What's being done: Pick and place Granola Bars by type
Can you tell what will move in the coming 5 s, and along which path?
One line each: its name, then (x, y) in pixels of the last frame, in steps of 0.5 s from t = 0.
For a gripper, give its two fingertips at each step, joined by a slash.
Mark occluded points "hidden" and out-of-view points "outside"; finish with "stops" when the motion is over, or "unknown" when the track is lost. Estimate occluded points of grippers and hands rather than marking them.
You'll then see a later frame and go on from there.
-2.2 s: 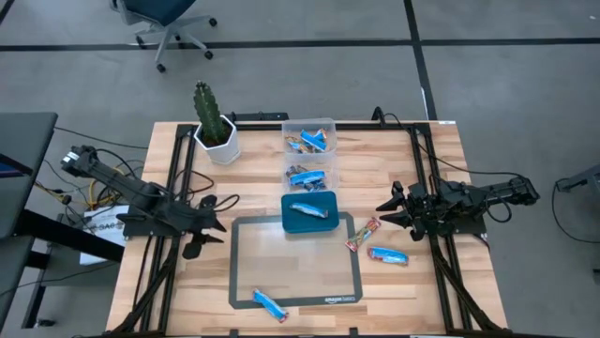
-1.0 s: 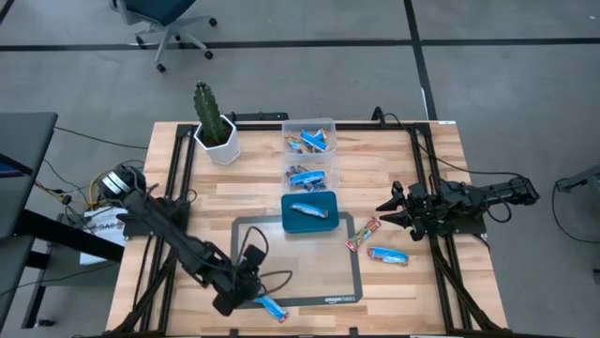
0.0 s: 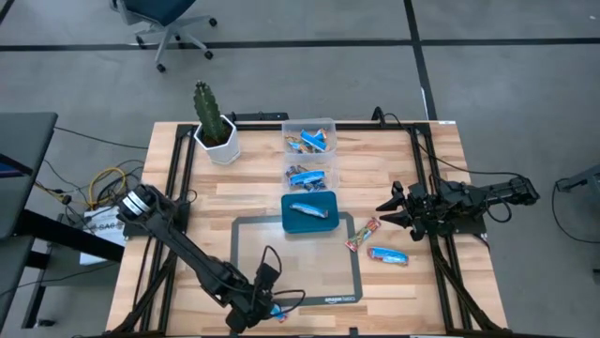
blue granola bar: (270, 305) (270, 305) (270, 305) (275, 300) (299, 265) (309, 195) (308, 191) (308, 199) (306, 212) (306, 217) (306, 218)
robot's left gripper: (272, 296)/(263, 310) (273, 296)/(264, 309) (270, 303)/(268, 305) (272, 301)/(271, 304) (301, 265)/(300, 269) (308, 196)/(308, 200) (310, 183)/(311, 187) (304, 200)/(304, 203) (304, 209)/(304, 213) (298, 200)/(300, 210) (257, 207)/(258, 216)

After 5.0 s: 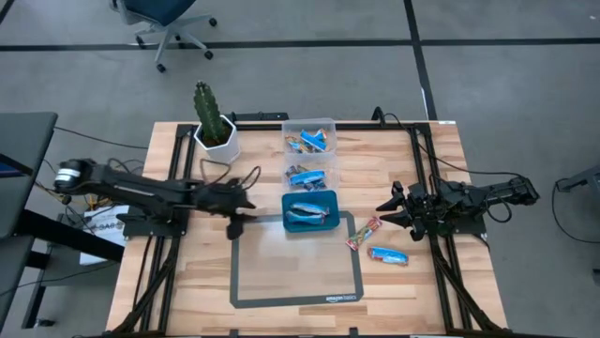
robot's left gripper: (257, 207)/(258, 216) (244, 205)/(243, 214) (241, 200)/(241, 209) (238, 198)/(238, 208) (239, 204)/(237, 215) stops
robot's right gripper: (379, 217)/(376, 211) (379, 217)/(376, 211) (379, 217)/(376, 211) (379, 217)/(376, 211) (379, 217)/(376, 211) (379, 217)/(376, 210) (380, 216)/(377, 213) (378, 214)/(377, 210) (383, 209)/(384, 202) (389, 243)/(388, 230) (396, 258)/(396, 244)

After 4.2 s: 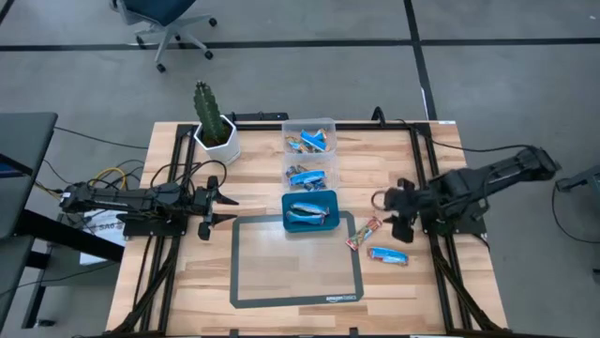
blue granola bar: (388, 255) hidden hidden hidden hidden hidden (332, 202) (316, 195) (315, 204) (315, 209) (314, 212)
robot's right gripper: (384, 220)/(385, 211) (394, 253)/(393, 240) (393, 260)/(393, 246) (384, 258)/(384, 245) (380, 257)/(381, 252) (365, 251)/(365, 247) (327, 200)/(328, 197) (313, 196)/(314, 193) (315, 206)/(315, 202) (314, 210)/(313, 205) (324, 211)/(321, 199)

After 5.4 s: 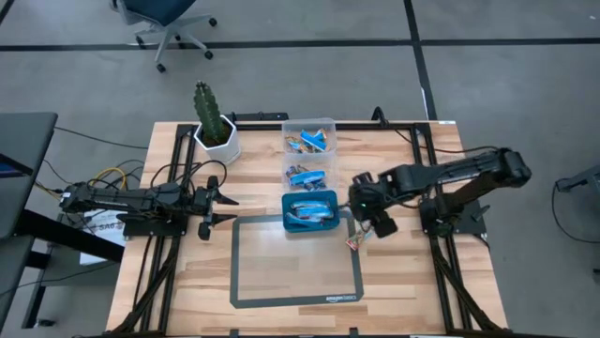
red patterned granola bar: (364, 234) (364, 234) (364, 234) (359, 232) (354, 229) (346, 223) (331, 211) (317, 198) (308, 197) (310, 207) (310, 213)
robot's right gripper: (364, 217)/(358, 205) (373, 230)/(366, 220) (372, 236)/(366, 226) (365, 236)/(359, 228) (363, 235)/(361, 231) (345, 227)/(344, 222) (330, 197)/(329, 192) (315, 196)/(315, 192) (309, 202)/(309, 198) (313, 209)/(313, 205) (313, 213)/(314, 204)

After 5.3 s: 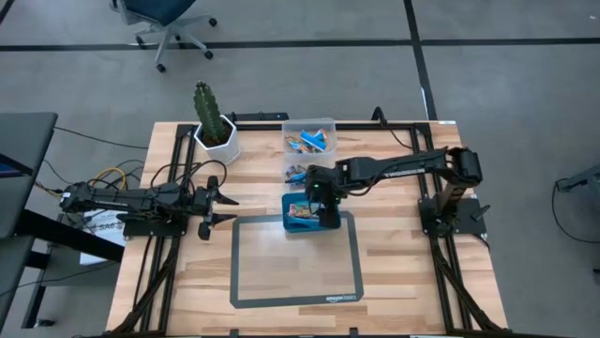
robot's right gripper: (316, 215)/(316, 202) (339, 217)/(338, 206) (361, 215)/(360, 204) (366, 216)/(363, 205) (372, 215)/(370, 203) stops

